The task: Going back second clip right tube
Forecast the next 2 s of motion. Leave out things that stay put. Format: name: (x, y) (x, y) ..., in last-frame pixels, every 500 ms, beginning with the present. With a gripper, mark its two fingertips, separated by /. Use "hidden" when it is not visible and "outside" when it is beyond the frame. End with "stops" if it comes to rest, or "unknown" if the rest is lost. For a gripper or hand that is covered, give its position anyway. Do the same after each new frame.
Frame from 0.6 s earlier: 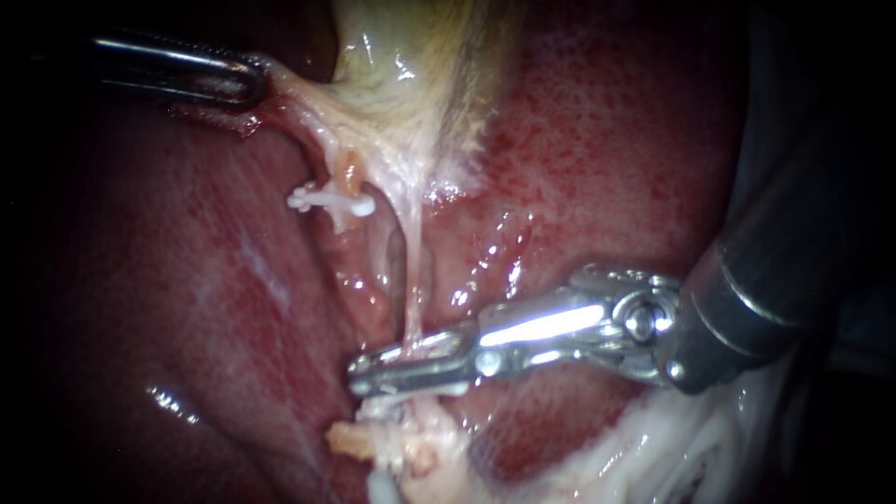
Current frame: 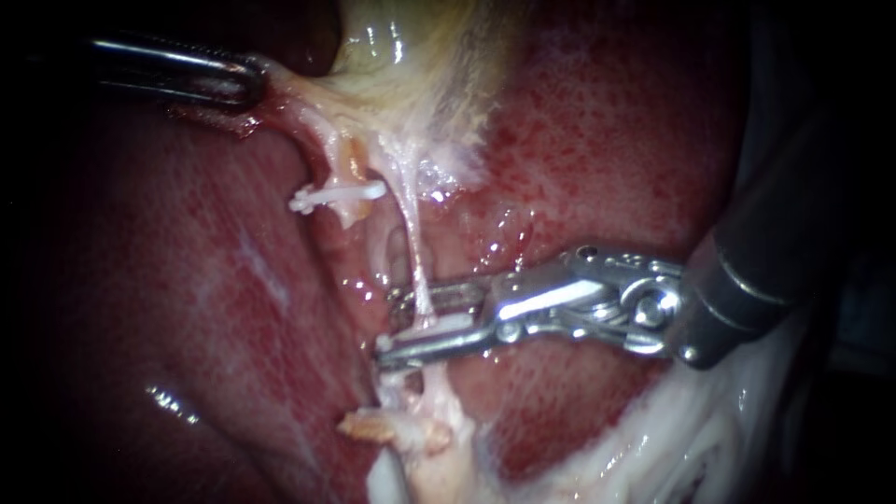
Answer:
right gripper: (392, 298)/(378, 360) (435, 287)/(430, 360) (481, 270)/(479, 350) (527, 253)/(528, 340) (554, 242)/(557, 335)

